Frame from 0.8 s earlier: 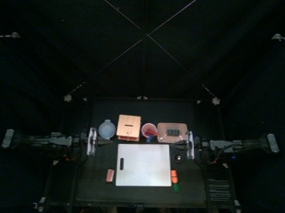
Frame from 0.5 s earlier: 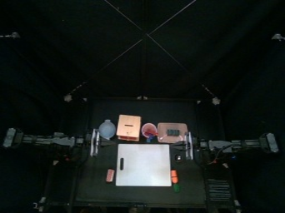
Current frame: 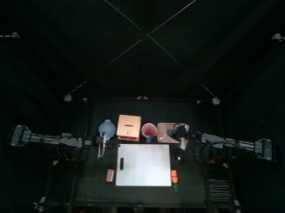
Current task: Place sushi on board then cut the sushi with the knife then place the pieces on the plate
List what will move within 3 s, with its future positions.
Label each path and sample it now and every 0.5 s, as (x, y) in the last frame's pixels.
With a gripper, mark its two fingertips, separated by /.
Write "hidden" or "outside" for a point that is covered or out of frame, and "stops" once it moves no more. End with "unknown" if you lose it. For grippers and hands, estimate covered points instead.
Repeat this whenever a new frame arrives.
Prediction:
dark green sushi roll: (173, 133) (173, 133) (173, 133) (173, 133) (172, 134) (168, 141) (163, 148)
right gripper: (161, 137)/(161, 140) (165, 132)/(164, 138) (169, 129)/(167, 138) (171, 129)/(170, 137) (172, 132)/(171, 137) (167, 138)/(167, 143) (162, 145)/(164, 150)

